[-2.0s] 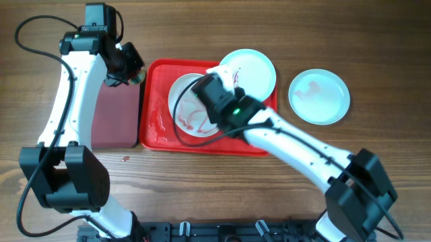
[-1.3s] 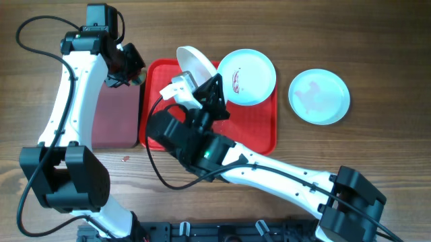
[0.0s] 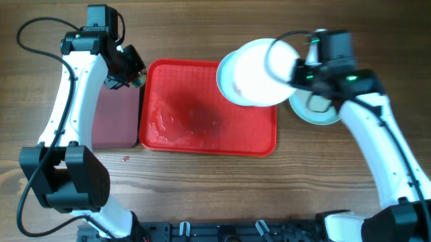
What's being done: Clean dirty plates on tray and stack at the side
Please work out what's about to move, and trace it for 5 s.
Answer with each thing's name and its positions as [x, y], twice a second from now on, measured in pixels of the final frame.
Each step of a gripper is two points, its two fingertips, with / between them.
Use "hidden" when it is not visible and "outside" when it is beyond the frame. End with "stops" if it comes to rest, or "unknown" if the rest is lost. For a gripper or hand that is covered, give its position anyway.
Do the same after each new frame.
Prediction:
white plate: [267, 72] [323, 88] [319, 95] stops
light blue plate: [246, 77] [246, 77] [246, 77] [246, 77] [243, 77] [229, 90] [215, 103] [205, 99] [202, 101] [199, 104] [196, 107]
green and yellow sponge: [137, 79] [137, 79] [137, 79] [137, 79] [137, 79] [137, 80] [137, 80] [143, 84] [162, 96] [180, 107] [191, 112]
robot's left gripper: [136, 75]/[136, 75] [136, 75]/[136, 75] [136, 75]/[136, 75] [136, 75]/[136, 75] [136, 75]/[136, 75] [136, 76]/[136, 76] [136, 76]/[136, 76] [136, 76]/[136, 76] [149, 86]/[149, 86] [184, 102]/[184, 102] [181, 115]/[182, 115]
robot's right gripper: [303, 72]/[303, 72] [352, 101]/[352, 101] [334, 104]/[346, 113] [267, 78]/[279, 82] [261, 97]/[263, 99] [232, 113]/[240, 115] [224, 91]/[237, 90] [231, 103]/[231, 103] [227, 101]/[227, 101] [226, 105]/[226, 105] [222, 111]/[222, 111]

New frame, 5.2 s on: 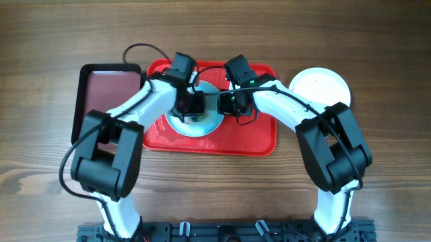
light blue plate: [195, 109] [194, 110] [192, 110] [191, 111] [189, 110] [188, 106] [185, 105] [181, 112] [185, 103] [185, 102] [182, 109]
green and yellow sponge: [195, 113] [177, 117] [177, 111] [177, 106] [181, 104] [200, 109] [198, 94] [185, 110] [203, 105] [196, 104] [183, 114]
robot's left gripper: [198, 111]/[198, 111] [175, 118]/[175, 118] [199, 102]/[199, 102] [197, 133]/[197, 133] [173, 101]/[173, 101] [206, 123]/[206, 123] [190, 90]/[190, 90] [167, 117]/[167, 117] [210, 113]/[210, 113] [168, 95]/[168, 95] [191, 123]/[191, 123]
robot's right gripper: [222, 111]/[222, 111] [220, 112]/[220, 112] [218, 113]/[218, 113] [218, 114]/[218, 114] [218, 111]/[218, 111] [215, 107]/[215, 107] [213, 105]/[213, 105] [209, 110]/[209, 110] [213, 107]/[213, 107] [210, 108]/[210, 108] [210, 108]/[210, 108]

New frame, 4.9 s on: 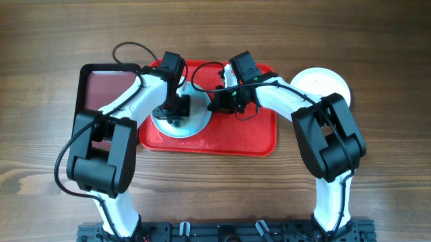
light blue plate: [182, 110] [182, 107] [181, 114] [182, 111] [187, 103] [203, 90] [220, 78] [232, 69] [236, 66] [244, 68] [272, 78]
green and yellow sponge: [181, 116] [198, 100] [173, 104] [171, 93] [171, 83] [168, 82] [164, 82] [163, 82] [168, 82] stops
robot's left gripper: [181, 119]/[181, 119] [204, 105]/[204, 105] [166, 102]/[166, 102] [180, 119]/[180, 119] [165, 73]/[165, 73] [159, 73]/[159, 73] [162, 74]/[162, 74] [164, 77]/[164, 77] [170, 78]/[170, 78] stops
robot's right gripper: [210, 108]/[210, 108] [210, 108]/[211, 108] [209, 109]/[210, 109] [209, 110]/[209, 110] [211, 111]/[211, 111] [243, 90]/[244, 90] [255, 76]/[256, 76] [254, 67]/[254, 67] [251, 65]/[251, 64] [243, 72]/[243, 72] [289, 80]/[289, 80]

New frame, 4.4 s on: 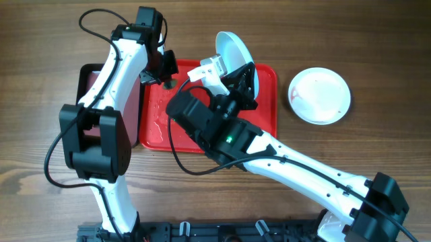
light blue plate: [237, 65] [264, 75] [292, 85] [319, 95] stops
green and yellow sponge: [168, 82] [167, 83] [165, 84] [164, 85] [120, 95] [117, 112] [117, 107] stops
robot's left gripper: [169, 78]/[170, 78] [170, 78]/[170, 78] [170, 78]/[170, 78] [163, 81]/[164, 81] [118, 89]/[118, 89] [105, 106]/[136, 103] [99, 80]/[133, 76] [116, 77]/[148, 71] stops
robot's right gripper: [251, 64]/[251, 64] [263, 82]/[263, 82] [349, 96]/[349, 96] [335, 97]/[346, 106] [300, 84]/[318, 90] [300, 87]/[319, 92] [304, 74]/[323, 78] [325, 79]/[355, 81] [316, 71]/[341, 95] [330, 76]/[364, 85] [304, 123]/[340, 120]

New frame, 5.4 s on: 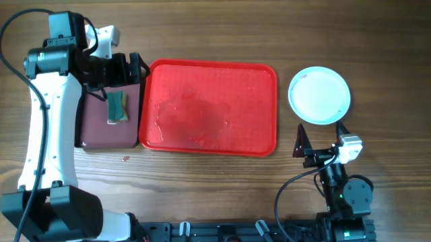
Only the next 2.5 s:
robot's left gripper: [117, 77]/[148, 71] [114, 76]/[146, 71] [96, 103]/[137, 106] [111, 125]/[148, 129] stops

